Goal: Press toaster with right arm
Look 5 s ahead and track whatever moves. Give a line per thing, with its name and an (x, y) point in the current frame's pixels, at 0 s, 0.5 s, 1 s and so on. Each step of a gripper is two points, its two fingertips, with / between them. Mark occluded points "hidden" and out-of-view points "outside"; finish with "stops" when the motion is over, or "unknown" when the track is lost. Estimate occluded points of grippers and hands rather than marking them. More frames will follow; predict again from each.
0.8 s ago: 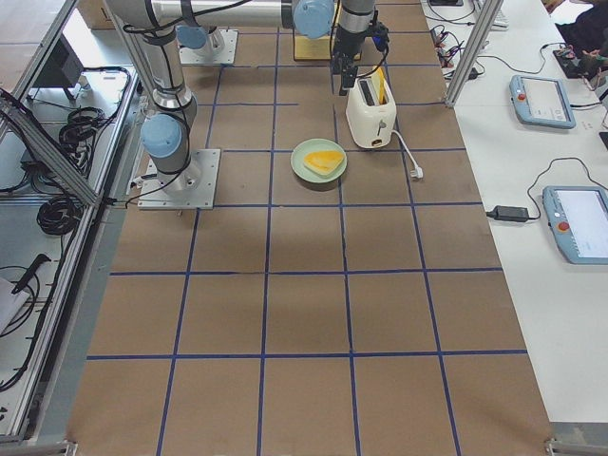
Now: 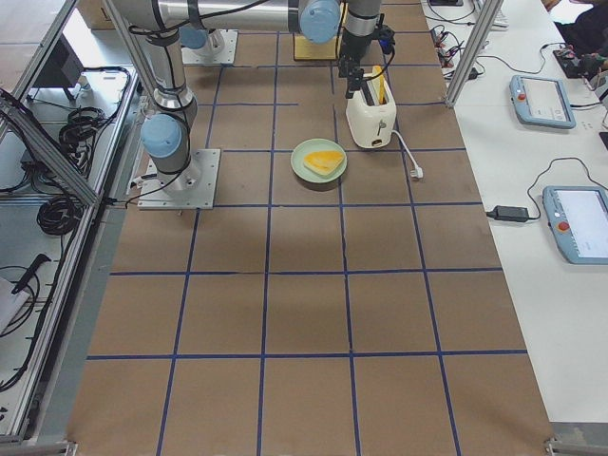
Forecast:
black robot gripper: (349, 98)/(351, 96) (368, 105)/(370, 103) (388, 111)/(390, 109) (389, 116)/(391, 114) (386, 120)/(387, 118) (384, 122)/(386, 120) (383, 124)/(385, 122) (383, 128)/(385, 126) (383, 133)/(385, 131) stops

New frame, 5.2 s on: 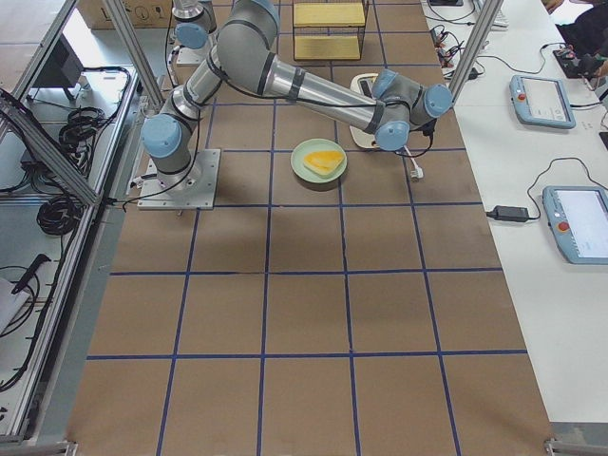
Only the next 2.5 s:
black robot gripper: (383, 136)/(385, 134) (397, 129)/(399, 127) (403, 113)/(406, 111) (387, 94)/(389, 92) (364, 93)/(367, 91) (342, 92)/(345, 90)

